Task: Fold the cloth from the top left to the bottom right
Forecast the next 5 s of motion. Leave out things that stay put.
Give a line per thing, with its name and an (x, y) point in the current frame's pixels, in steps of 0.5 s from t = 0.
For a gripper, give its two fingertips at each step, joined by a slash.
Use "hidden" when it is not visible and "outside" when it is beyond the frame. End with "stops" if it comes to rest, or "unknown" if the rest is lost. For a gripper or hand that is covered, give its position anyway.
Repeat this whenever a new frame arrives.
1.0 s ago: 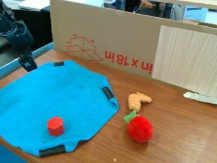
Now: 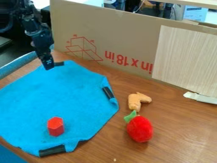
blue cloth: (55, 107) (55, 107) (55, 107) (55, 105) (55, 104) (55, 103) (54, 101) (54, 100) (53, 100) (53, 103) (52, 105)
red hexagonal block: (56, 127) (56, 127) (56, 127) (56, 125) (56, 123) (56, 122) (56, 120) (56, 117) stops
black robot gripper: (49, 69)/(48, 61) (54, 70)/(53, 61) (59, 68)/(57, 58) (60, 68)/(59, 59) (61, 67)/(60, 60) (61, 67)/(60, 62) (58, 67)/(58, 64) (55, 68)/(56, 66) (49, 67)/(51, 65) (47, 76)/(51, 74) (42, 90)/(49, 86)

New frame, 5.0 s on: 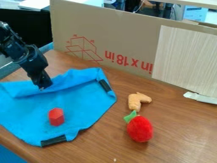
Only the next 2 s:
blue cloth: (52, 105) (51, 108) (50, 111) (50, 112) (50, 113)
black robot gripper: (42, 90)/(49, 86) (35, 94)/(44, 90) (33, 107)/(43, 101) (34, 121)/(45, 113) (32, 127)/(44, 118)

